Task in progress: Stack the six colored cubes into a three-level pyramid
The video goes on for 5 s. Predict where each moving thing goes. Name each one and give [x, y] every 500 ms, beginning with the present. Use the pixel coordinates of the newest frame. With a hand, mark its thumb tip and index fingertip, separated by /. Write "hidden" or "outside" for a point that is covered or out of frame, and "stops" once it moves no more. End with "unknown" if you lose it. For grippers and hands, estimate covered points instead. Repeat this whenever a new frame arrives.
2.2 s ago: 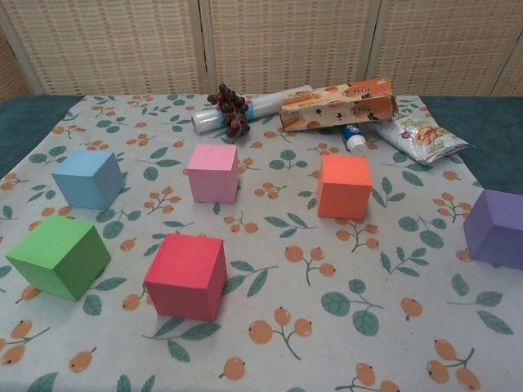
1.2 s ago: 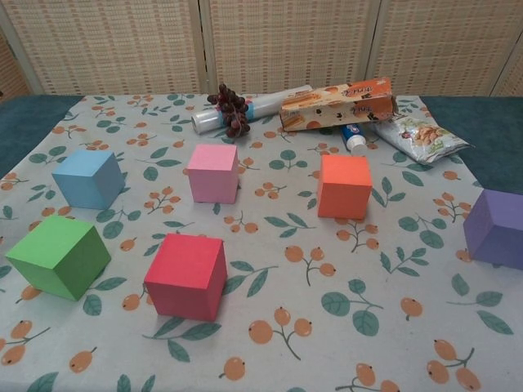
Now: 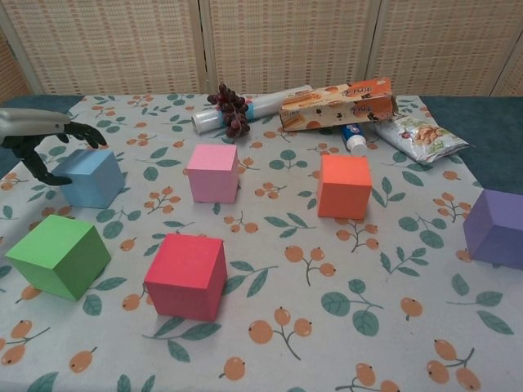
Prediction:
light blue cube: [88, 178] [112, 169] [150, 164] [167, 169] [171, 171] stops
left robot hand: [70, 181]/[105, 145] [94, 172]/[121, 140] [135, 166]/[155, 136] [155, 171]/[174, 141] [160, 173]/[179, 143] [162, 173]/[181, 143] [162, 173]/[181, 143] [162, 174]/[181, 144] [163, 174]/[182, 144] [163, 177]/[185, 142] [161, 179]/[189, 137]

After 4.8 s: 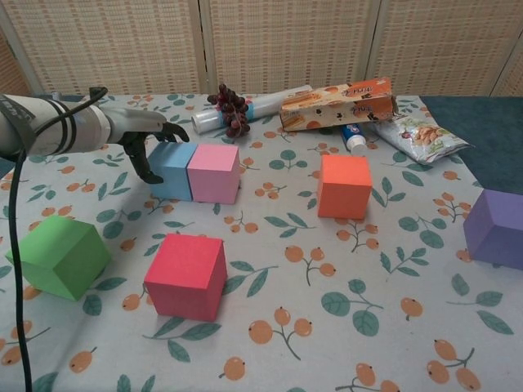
orange cube: [344, 186] [344, 186] [344, 186] [344, 186] [344, 186] [344, 186] [344, 186] [344, 186] [336, 181] [302, 173] [278, 173]
left robot hand: [162, 180]/[188, 140] [156, 174]/[186, 130] [131, 159]/[162, 115] [148, 163]/[178, 121] [144, 155]/[174, 110] [101, 154]/[140, 101] [58, 158]/[104, 97] [42, 165]/[90, 101] [38, 167]/[87, 102] [37, 168]/[86, 103] [37, 172]/[87, 106]
right robot hand: outside outside outside outside outside [498, 163]/[446, 75] [403, 174]/[367, 114] [358, 193]/[332, 148] [347, 194]/[328, 150] [311, 184]/[298, 143] [286, 183]/[275, 143]

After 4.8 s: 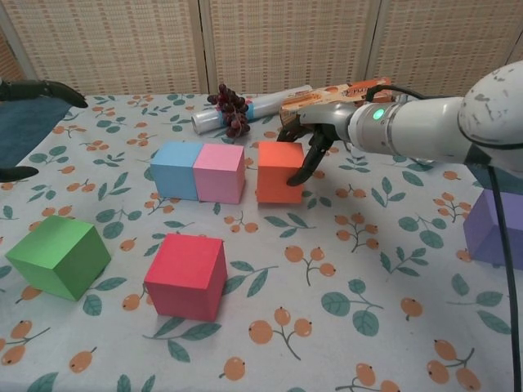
pink cube: [220, 173] [220, 173] [220, 173] [219, 173] [218, 173] [217, 172] [217, 172] [217, 172] [217, 172] [212, 172] [209, 172]
orange cube: [280, 172] [272, 174] [267, 175] [264, 174] [261, 175] [260, 175] [260, 175] [260, 175] [260, 175] [255, 174] [252, 174]
left robot hand: [37, 171]/[87, 106] [38, 172]/[88, 107] [40, 172]/[89, 108] [40, 173]/[89, 109] [39, 175]/[88, 111] [38, 176]/[87, 112] [39, 176]/[87, 113] [37, 175]/[85, 111] [33, 172]/[81, 108] [27, 172]/[74, 109] [9, 178]/[56, 114]
right robot hand: [288, 182]/[277, 142] [280, 185]/[270, 145] [274, 185]/[266, 145] [271, 184]/[264, 144] [268, 186]/[261, 146] [266, 185]/[260, 146] [268, 186]/[259, 142] [272, 184]/[260, 133] [291, 168]/[278, 116] [286, 164]/[274, 113] [291, 159]/[275, 105]

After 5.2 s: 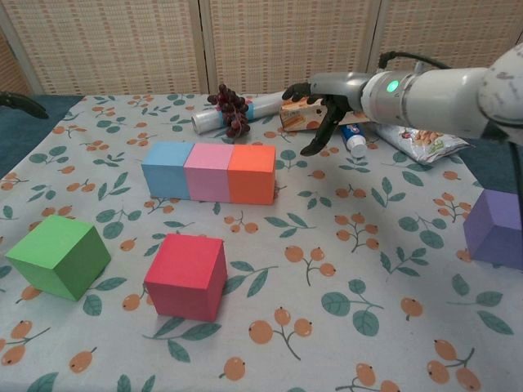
green cube: [60, 256] [60, 256] [60, 256] [63, 254] [70, 227] [114, 126] [174, 116] [184, 124] [186, 131] stops
left robot hand: [0, 181]/[47, 117] [0, 227]/[40, 171] [8, 255]/[69, 194] [25, 264]/[87, 208] [43, 239]/[92, 192] [92, 133]/[125, 88] [161, 121]/[184, 85] [172, 128]/[197, 94] [175, 134]/[201, 101] stops
right robot hand: [302, 153]/[284, 97] [475, 115]/[444, 29] outside outside outside outside outside outside outside outside outside

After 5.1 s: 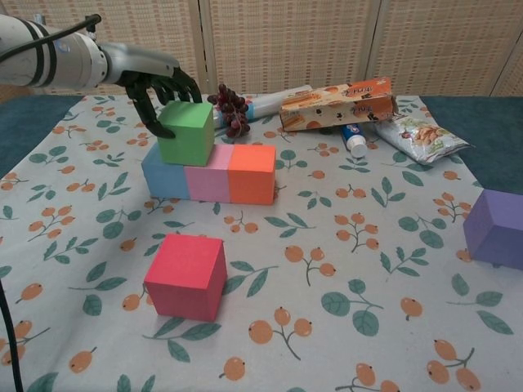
purple cube: [504, 229] [504, 229] [504, 229] [504, 229] [504, 229] [503, 229] [502, 228] [502, 229] [473, 197] [381, 139] [290, 126]
left robot hand: [173, 136]/[201, 103] [172, 139]/[199, 106] [171, 143]/[207, 104] [148, 117]/[186, 70] [86, 87]/[119, 35] [42, 109]/[78, 62] [33, 122]/[70, 73] [29, 126]/[66, 76] [22, 133]/[61, 82] [16, 147]/[56, 94] [12, 154]/[51, 100]
right robot hand: outside outside outside outside outside outside [521, 245]/[504, 167] [521, 248]/[500, 177] [490, 215]/[461, 156] [396, 152]/[366, 98] [299, 136]/[279, 90]

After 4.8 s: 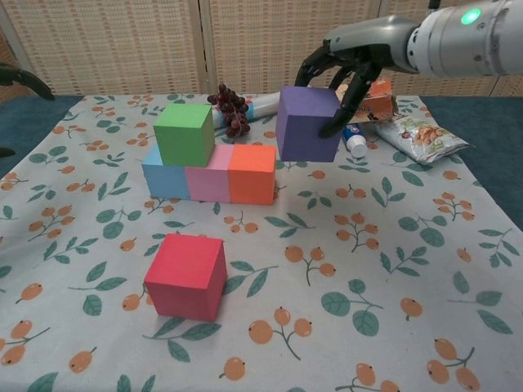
purple cube: [309, 124] [261, 130] [247, 131] [239, 135] [235, 135] stops
left robot hand: [14, 153]/[53, 99] [8, 156]/[47, 101] [5, 155]/[44, 100] [8, 156]/[47, 102] [7, 157]/[46, 103] stops
right robot hand: [320, 134]/[296, 86] [268, 139]/[254, 96] [252, 139]/[242, 98] [244, 142]/[236, 101] [239, 143]/[231, 102] [236, 146]/[229, 104] [234, 146]/[228, 104] [234, 146]/[227, 104] [235, 148]/[227, 102] [235, 148]/[225, 95] [244, 122]/[232, 63]

